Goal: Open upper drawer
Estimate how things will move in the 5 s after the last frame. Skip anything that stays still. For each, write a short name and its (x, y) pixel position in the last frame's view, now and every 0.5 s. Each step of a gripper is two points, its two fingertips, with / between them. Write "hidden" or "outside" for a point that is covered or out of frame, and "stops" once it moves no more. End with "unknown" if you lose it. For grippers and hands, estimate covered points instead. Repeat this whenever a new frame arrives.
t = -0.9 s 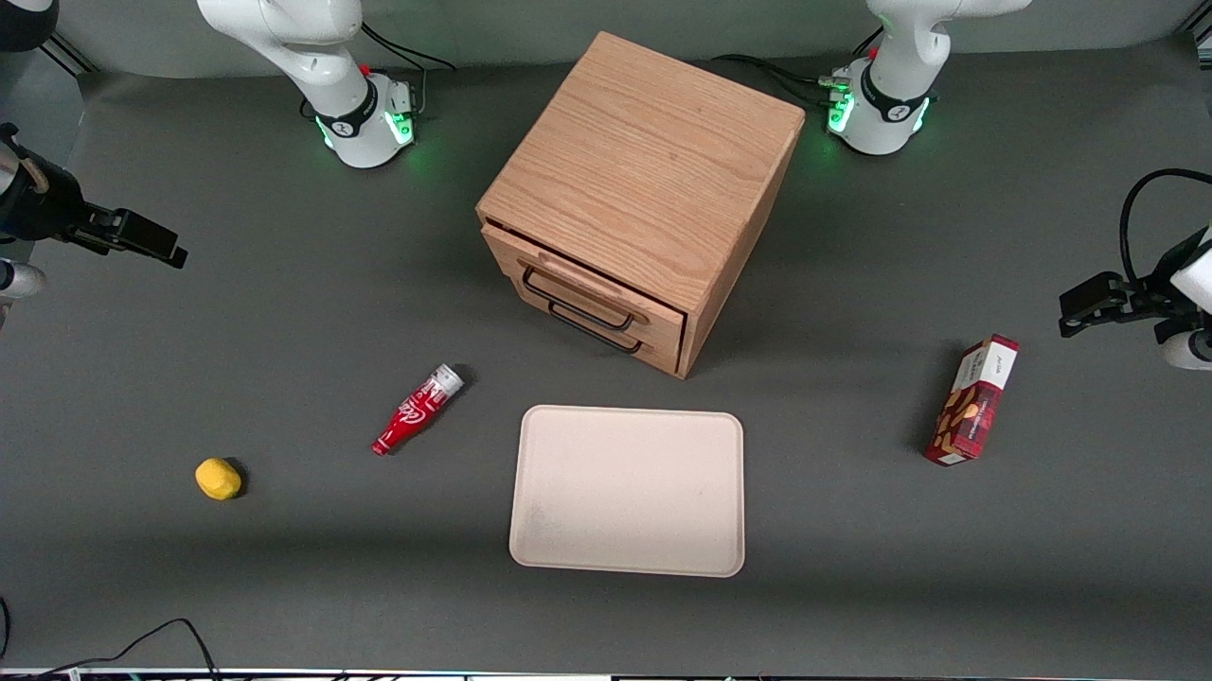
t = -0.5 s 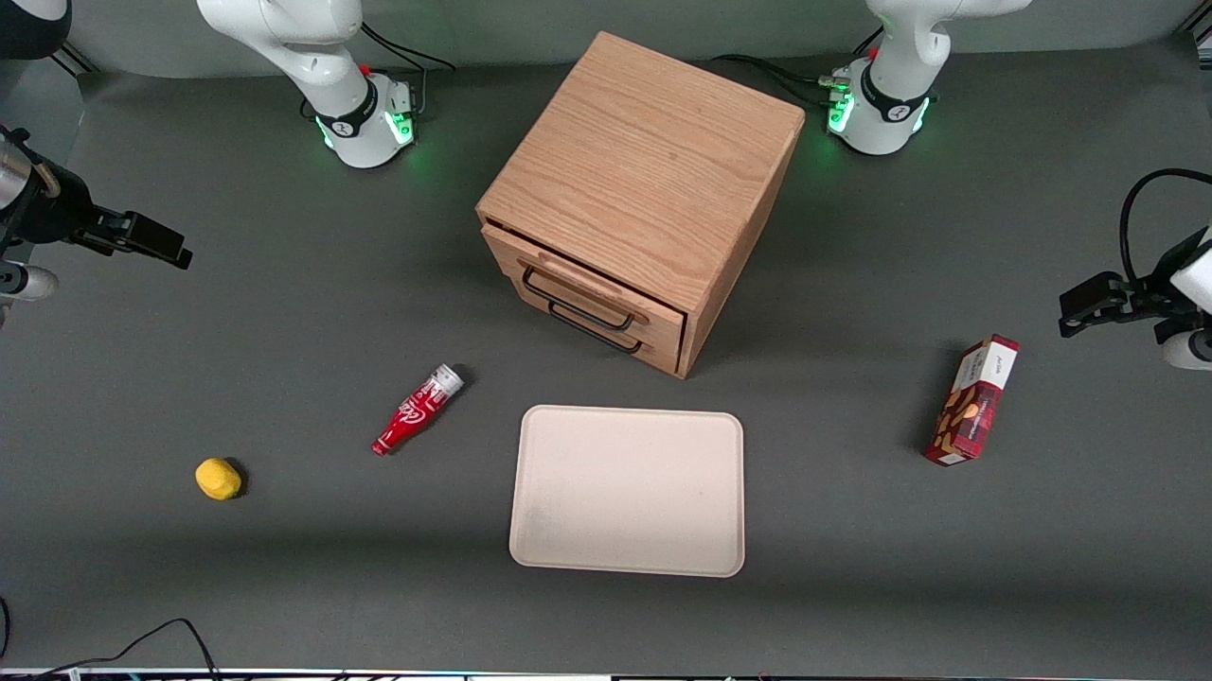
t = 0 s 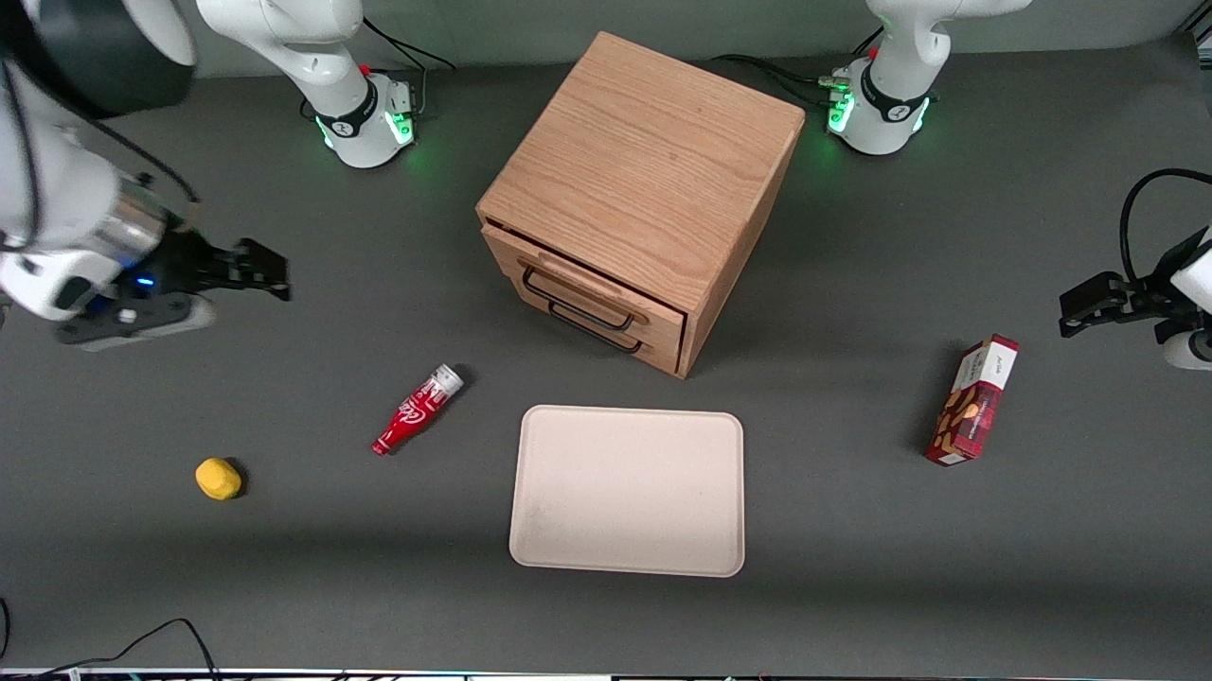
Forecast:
wooden upper drawer with black handle: (625, 218) (625, 218) (625, 218) (625, 218) (622, 222) (619, 227) (589, 278) (566, 321) (553, 343) (547, 352) (547, 352)
left gripper: (288, 299)/(286, 270) (386, 297)/(378, 274) (484, 295)/(470, 278) (581, 293)/(563, 282) (584, 302)/(565, 290) (583, 310)/(564, 299) (534, 350)/(514, 337) (489, 385)/(467, 372) (472, 403)/(444, 387) (408, 461)/(418, 422) (341, 520)/(400, 454)

